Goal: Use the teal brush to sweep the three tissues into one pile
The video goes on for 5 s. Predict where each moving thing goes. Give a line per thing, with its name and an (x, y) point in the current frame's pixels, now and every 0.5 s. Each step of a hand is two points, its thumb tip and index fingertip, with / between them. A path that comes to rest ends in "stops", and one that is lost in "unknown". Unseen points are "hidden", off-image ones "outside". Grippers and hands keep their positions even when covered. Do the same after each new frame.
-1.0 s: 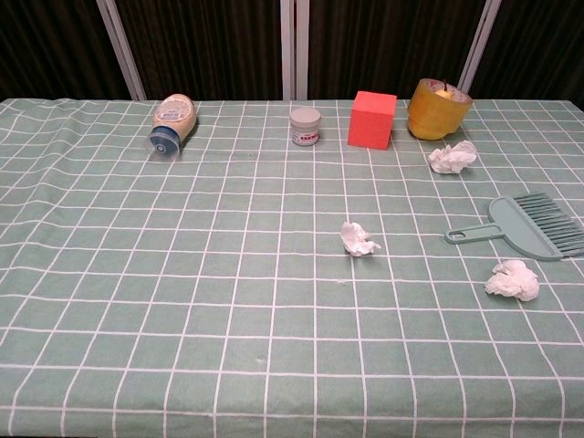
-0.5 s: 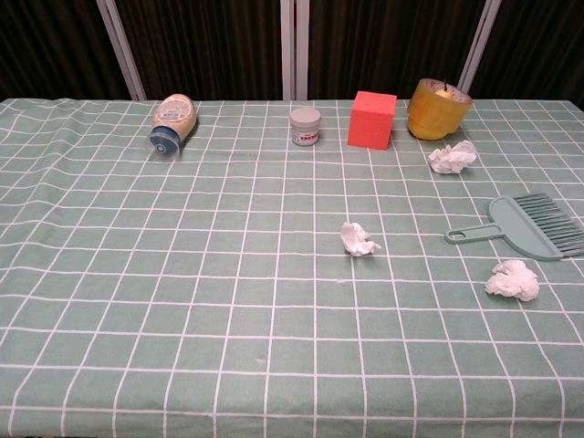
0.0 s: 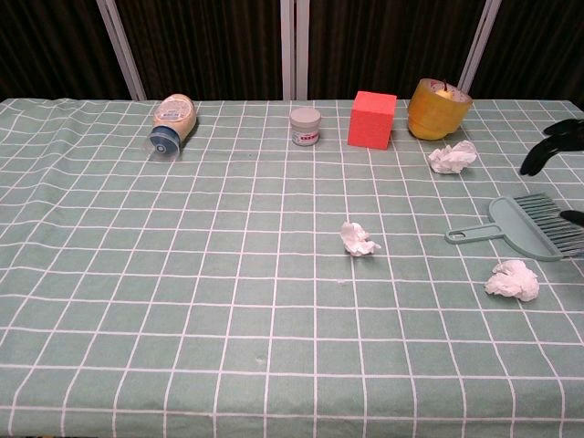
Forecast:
teal brush: (525, 228) (525, 228) (525, 228) (535, 224) (545, 170) (490, 149) (409, 175) (362, 188) (414, 163) hidden (491, 240)
crumpled white tissue: (453, 158) (453, 158) (453, 158) (453, 158) (453, 158) (440, 161) (379, 175) (326, 187) (322, 187) (326, 187) (327, 187)
crumpled white tissue: (513, 280) (513, 280) (513, 280) (513, 280) (513, 280) (513, 280) (513, 280) (513, 280) (513, 280) (513, 280) (483, 272)
black and silver robot hand: (560, 214)/(531, 174) (485, 239)/(461, 212) (482, 246)/(461, 225) (485, 240)/(469, 224) (501, 172)/(490, 153) (458, 131)/(450, 117) (381, 151)/(372, 137) (340, 154)/(329, 135) (402, 123)/(392, 97) outside (470, 203)/(471, 185)

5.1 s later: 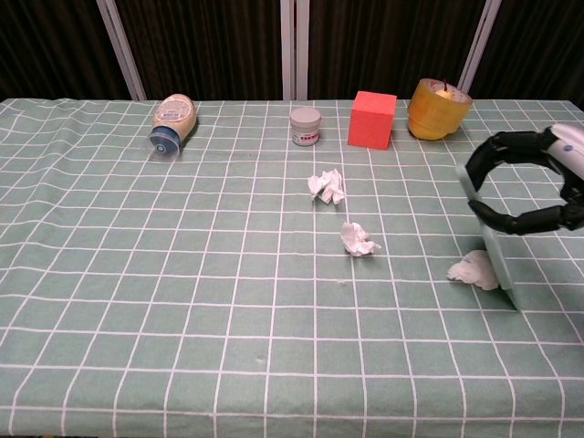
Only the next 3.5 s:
teal brush: (491, 240) (380, 201) (360, 156) (339, 140) (326, 154) (320, 181) (400, 167) (515, 186)
crumpled white tissue: (327, 187) (327, 187) (327, 187) (327, 187) (319, 196) (304, 216) (302, 221) (302, 221)
crumpled white tissue: (359, 239) (344, 238) (310, 241) (310, 241) (310, 243) (307, 249) (304, 256) (304, 256)
crumpled white tissue: (475, 270) (373, 236) (346, 232) (346, 232) (346, 234) (345, 239) stops
black and silver robot hand: (470, 203)/(471, 185) (349, 168)/(349, 151) (335, 121)/(335, 106) (307, 101)/(300, 86) (288, 127)/(279, 116) (282, 153)/(270, 141) (366, 140)/(351, 123) (469, 184)/(453, 166)

